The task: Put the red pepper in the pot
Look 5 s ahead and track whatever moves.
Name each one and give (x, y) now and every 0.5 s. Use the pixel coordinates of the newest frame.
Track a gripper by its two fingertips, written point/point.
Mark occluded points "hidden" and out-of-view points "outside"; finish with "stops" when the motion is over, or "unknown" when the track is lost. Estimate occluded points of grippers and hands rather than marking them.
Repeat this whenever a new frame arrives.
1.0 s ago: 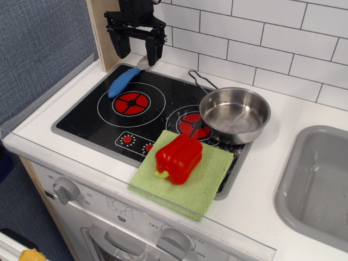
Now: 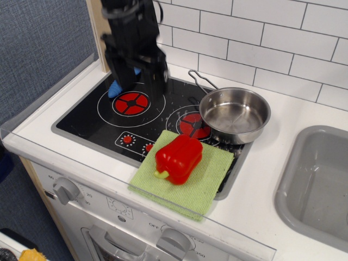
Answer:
red bell pepper: (179, 159) (179, 159) (185, 164) (191, 143) (228, 83) (239, 102) (240, 113) stops
black robot gripper: (126, 89)/(157, 99) (156, 133)/(185, 154) (177, 154)/(207, 179) (187, 135)/(213, 155) (223, 79)/(251, 91) (230, 96)/(258, 108) (221, 97)/(252, 111) (203, 76)/(237, 89) (191, 74)/(226, 86) (180, 71)/(214, 83) (177, 71)/(212, 82)

